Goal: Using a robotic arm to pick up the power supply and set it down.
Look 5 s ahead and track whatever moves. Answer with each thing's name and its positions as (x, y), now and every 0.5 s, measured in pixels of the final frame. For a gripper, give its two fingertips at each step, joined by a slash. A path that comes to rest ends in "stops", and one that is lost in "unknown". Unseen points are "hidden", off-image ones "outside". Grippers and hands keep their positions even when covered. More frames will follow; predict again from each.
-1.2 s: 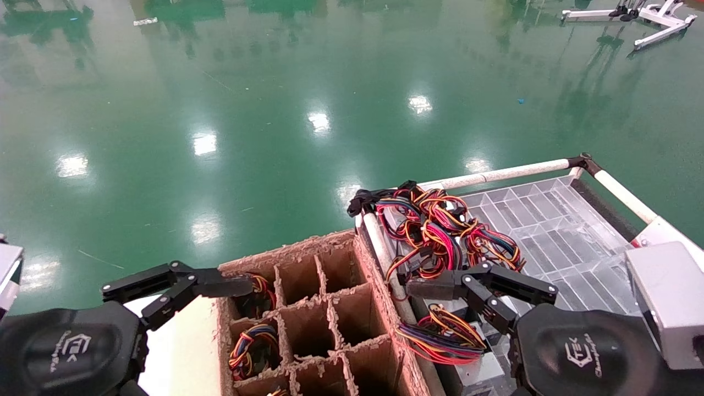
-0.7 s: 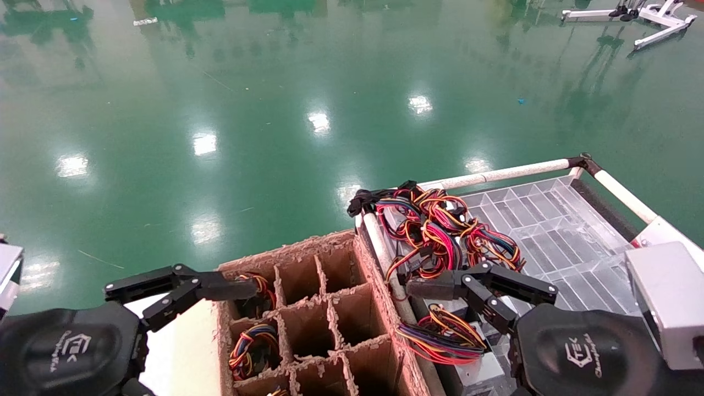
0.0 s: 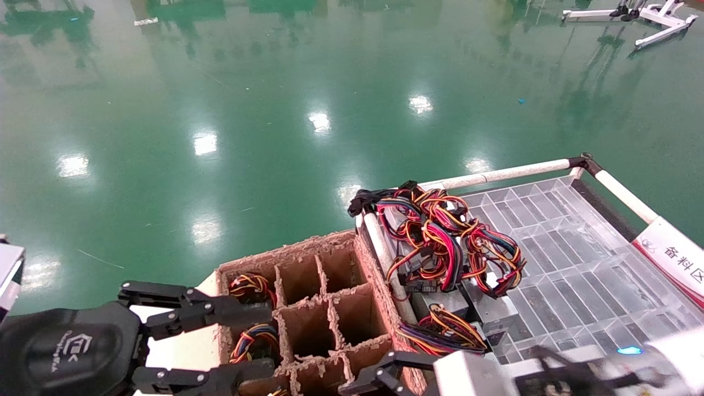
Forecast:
power supply with cable bundle: hidden hidden hidden hidden hidden hidden hidden hidden hidden (322, 376) (405, 254)
robot's left gripper: (266, 371)/(266, 306) (272, 346)/(271, 326) (272, 339)/(272, 333) (272, 339)/(272, 333) (272, 339)/(272, 333) (272, 348)/(271, 325) (265, 374)/(265, 304) outside/(255, 288) outside/(251, 284) stops
robot's right gripper: outside outside outside outside outside outside outside outside outside (355, 387)/(354, 382) (439, 189)/(439, 185)

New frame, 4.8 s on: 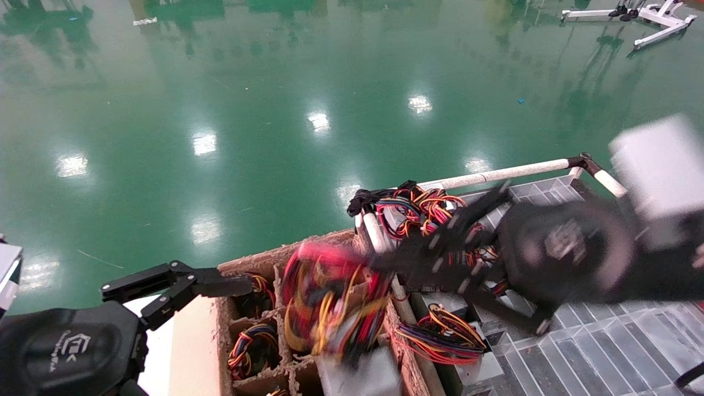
power supply with cable bundle: (344, 330) (496, 141) (583, 222) (597, 316) (563, 371) (533, 370) (537, 368) (514, 358) stops
robot's right gripper: (390, 276)/(389, 271) (532, 105)/(534, 101) (627, 159)/(628, 155) (644, 273)/(644, 269) (612, 353)/(611, 348) (577, 355)/(576, 351) (564, 346)/(563, 342) (553, 328)/(552, 325) (540, 313)/(539, 310) (538, 316)/(536, 311) (519, 307)/(516, 286)

